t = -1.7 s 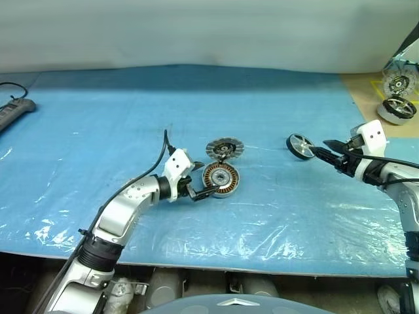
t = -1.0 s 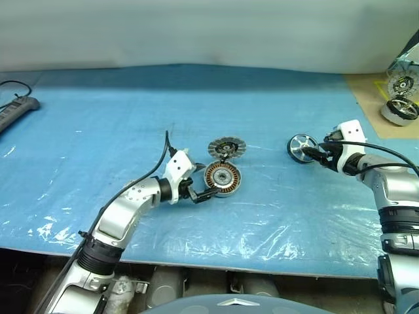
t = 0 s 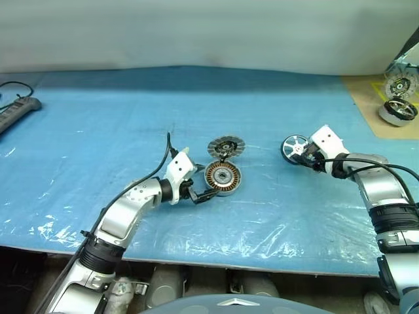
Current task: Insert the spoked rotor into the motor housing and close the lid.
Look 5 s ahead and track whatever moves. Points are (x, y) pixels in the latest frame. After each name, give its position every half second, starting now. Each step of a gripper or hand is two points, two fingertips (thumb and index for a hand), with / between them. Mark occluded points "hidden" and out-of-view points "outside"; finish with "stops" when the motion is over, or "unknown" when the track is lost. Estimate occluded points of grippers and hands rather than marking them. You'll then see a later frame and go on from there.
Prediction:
spoked rotor: (296, 150) (289, 155) (273, 162) (270, 164) (270, 164) (269, 164) (267, 164) (241, 165) (228, 169) (227, 173) (228, 174)
left gripper: (206, 167)/(220, 190) (207, 166)/(222, 189) (204, 163)/(219, 185) (204, 162)/(219, 184) (204, 163)/(219, 186) (205, 164)/(219, 187) (206, 164)/(220, 187) (198, 162)/(213, 183) (197, 166)/(211, 188) stops
right gripper: (304, 149)/(292, 156) (295, 156)/(287, 162) (276, 165)/(269, 171) (278, 152)/(270, 169) (279, 154)/(271, 169) (274, 156)/(268, 167) (270, 158)/(264, 166) (243, 162)/(241, 167) (231, 166)/(229, 171) (233, 168)/(229, 177) (234, 166)/(230, 176)

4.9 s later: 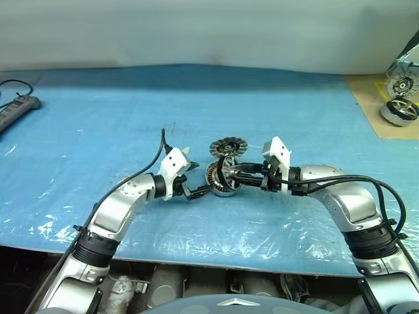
round motor housing: (222, 179) (222, 179) (222, 179) (222, 179) (222, 179) (224, 180) (226, 180) (226, 180) (226, 181) (228, 181) (230, 174)
round silver motor lid: (226, 148) (226, 148) (226, 148) (226, 148) (226, 148) (228, 148) (230, 148) (229, 159) (229, 169) (230, 177) (228, 158)
left gripper: (200, 165)/(215, 186) (193, 167)/(207, 189) (183, 176)/(196, 198) (180, 176)/(194, 196) (174, 155)/(190, 172) (203, 132)/(212, 142) (236, 118)/(238, 122) (222, 134)/(225, 137) (209, 150)/(211, 153) (198, 163)/(200, 166) (200, 163)/(202, 166)
right gripper: (234, 167)/(230, 177) (235, 161)/(229, 174) (234, 157)/(226, 170) (227, 165)/(224, 169) (231, 166)/(229, 168) (243, 182)/(241, 184) (255, 203)/(253, 206) (253, 192)/(251, 195) (250, 181)/(248, 185) (249, 173)/(247, 176) (247, 167)/(245, 170)
human hand on the right: outside outside outside outside outside outside outside outside outside (275, 183)/(251, 205) (266, 148)/(244, 156)

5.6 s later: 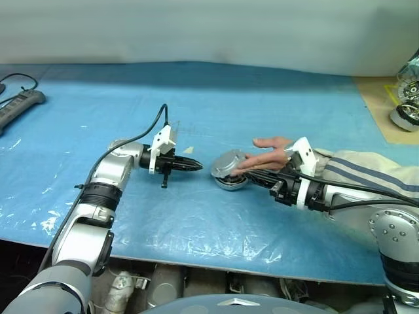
round silver motor lid: (229, 164) (233, 166) (232, 168) (232, 148) (233, 149) (230, 147) (230, 151) (231, 161) (232, 171) (233, 173) (234, 174)
left gripper: (202, 164)/(204, 167) (202, 164)/(204, 167) (202, 164)/(204, 166) (202, 164)/(204, 166) (206, 161)/(208, 164) (205, 168)/(207, 171) stops
right gripper: (245, 171)/(244, 174) (245, 171)/(243, 174) (241, 169)/(238, 171) (240, 171)/(238, 173) (241, 134)/(238, 137) (246, 136)/(244, 138) (244, 136)/(241, 140) (241, 145)/(236, 153) (237, 154)/(230, 167) (236, 156)/(225, 177) (234, 160)/(226, 180)
human hand on the right: (253, 141)/(238, 166) (255, 158)/(246, 170) (267, 174)/(242, 190) (265, 171)/(242, 188) outside outside outside outside outside outside outside
human hand on the left: outside outside (255, 171)/(219, 162) (237, 140)/(240, 160) outside outside outside outside outside outside outside

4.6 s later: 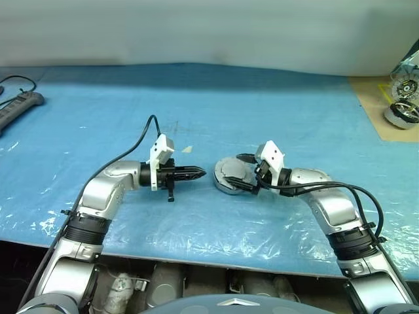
round motor housing: (232, 177) (232, 177) (228, 176) (223, 173) (222, 171) (224, 174) (227, 182) (228, 183) (229, 181) stops
round silver motor lid: (233, 173) (234, 174) (229, 173) (224, 170) (222, 168) (224, 170) (228, 178) (228, 179) (229, 178) stops
left gripper: (204, 171)/(206, 173) (204, 170)/(206, 173) (204, 172)/(206, 175) (203, 175)/(205, 177) (204, 173)/(206, 176) (206, 170)/(208, 173) (213, 175)/(215, 178) (215, 178)/(217, 181) (220, 181)/(222, 183) stops
right gripper: (236, 156)/(225, 179) (233, 160)/(225, 180) (228, 159)/(219, 178) (223, 157)/(214, 175) (221, 155)/(212, 173) (222, 158)/(214, 176) (226, 165)/(218, 185) (228, 165)/(219, 187) (234, 163)/(224, 186) (239, 167)/(232, 184) (241, 176)/(243, 183)

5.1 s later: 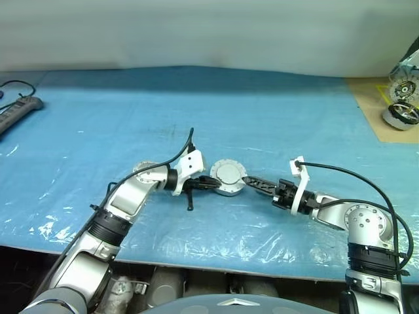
round motor housing: (228, 179) (228, 178) (227, 175) (224, 168) (222, 153) (221, 138) (217, 139) (219, 144) (219, 143) (218, 137) (216, 132)
round silver motor lid: (228, 175) (228, 174) (227, 172) (224, 166) (222, 150) (221, 134) (217, 136) (219, 141) (219, 140) (218, 135) (216, 130)
left gripper: (220, 182)/(222, 184) (219, 176)/(220, 178) (218, 176)/(220, 179) (215, 175)/(216, 178) (208, 164)/(207, 167) (201, 153)/(198, 156) (212, 149)/(209, 154) (227, 145)/(223, 151) (232, 141)/(228, 147) (230, 135)/(226, 142) (228, 130)/(224, 137)
right gripper: (242, 178)/(245, 183) (235, 178)/(240, 184) (232, 171)/(238, 179) (234, 165)/(239, 173) (234, 151)/(236, 161) (234, 137)/(234, 148) (231, 139)/(231, 150) (233, 143)/(234, 155) (234, 143)/(235, 154) (235, 139)/(236, 150) (236, 135)/(237, 147)

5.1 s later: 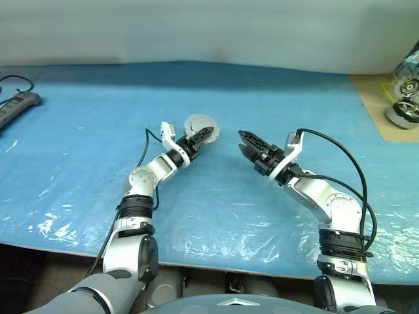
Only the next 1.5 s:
round motor housing: (202, 130) (186, 130) (169, 130) (160, 130)
round silver motor lid: (202, 128) (186, 127) (169, 126) (160, 125)
left gripper: (214, 128)/(210, 135) (195, 125)/(192, 134) (176, 122)/(173, 132) (149, 120)/(145, 133)
right gripper: (238, 132)/(239, 145) (238, 139)/(240, 148) (238, 146)/(240, 152) (238, 150)/(240, 155)

